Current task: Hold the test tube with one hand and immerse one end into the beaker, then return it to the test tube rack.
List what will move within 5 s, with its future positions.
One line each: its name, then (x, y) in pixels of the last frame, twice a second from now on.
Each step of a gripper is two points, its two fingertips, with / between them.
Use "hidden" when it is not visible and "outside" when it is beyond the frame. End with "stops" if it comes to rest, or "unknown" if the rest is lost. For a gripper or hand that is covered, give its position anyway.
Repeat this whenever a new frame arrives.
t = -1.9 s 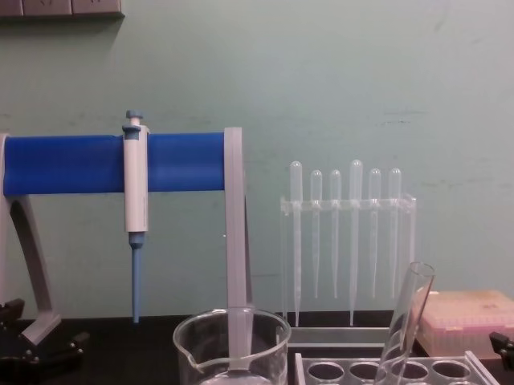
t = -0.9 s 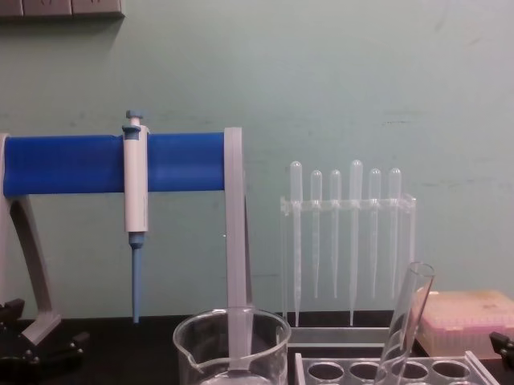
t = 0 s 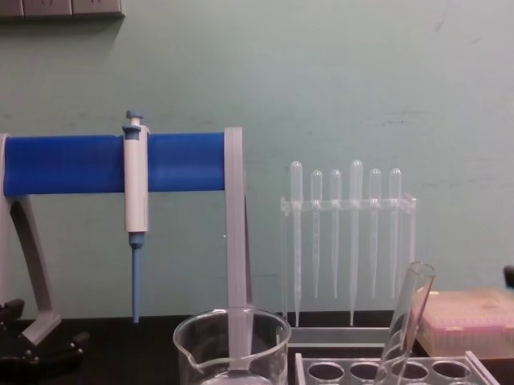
glass test tube: (394, 361) (394, 361) (394, 361) (394, 361) (394, 361) (394, 361) (394, 361) (395, 360) (396, 334) (406, 279) (417, 231)
robot's right gripper: outside outside (507, 366)/outside (416, 339)/(455, 299) (371, 332)/(418, 298) (360, 331)/(407, 298) (370, 322)/(397, 303) (381, 316)/(393, 307) (381, 296)/(392, 287) (394, 216)/(404, 208) (402, 175)/(410, 168)

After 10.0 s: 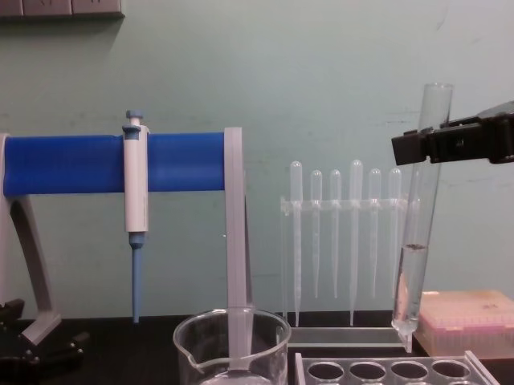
glass test tube: (421, 209) (421, 209) (421, 209) (421, 209) (421, 209) (419, 205) (404, 193) (343, 164) (282, 197) (252, 253) (249, 296)
robot's right gripper: (403, 154)/(412, 148) (403, 154)/(412, 148) (403, 154)/(412, 148) (403, 154)/(412, 148) (403, 154)/(412, 148) (403, 154)/(412, 148) (395, 133)/(404, 128) (319, 103)/(330, 100) (250, 127)/(263, 124) (225, 205)/(238, 198) (223, 253)/(236, 246)

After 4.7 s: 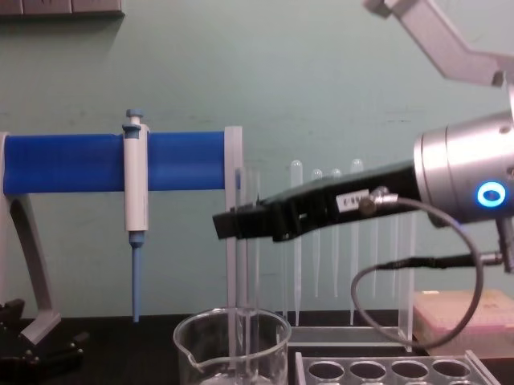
glass test tube: (247, 282) (250, 305) (253, 328) (255, 338) stops
robot's right gripper: (225, 229)/(238, 222) (227, 264)/(240, 256) (231, 292)/(244, 283) stops

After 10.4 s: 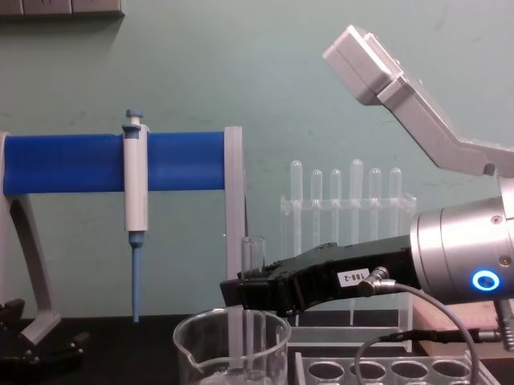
glass test tube: (255, 337) (255, 337) (252, 305) (258, 180) (349, 188) (387, 248) (388, 279) (393, 304) (391, 321) (389, 339) (389, 349)
robot's right gripper: (232, 293)/(244, 284) (232, 293)/(244, 284) (229, 249)/(242, 241) (241, 118)/(255, 113) (339, 117)/(350, 112) (369, 203)/(379, 195) (369, 227)/(379, 219) (373, 261)/(384, 252) (370, 288)/(380, 279) (367, 300)/(378, 290) (365, 300)/(379, 287)

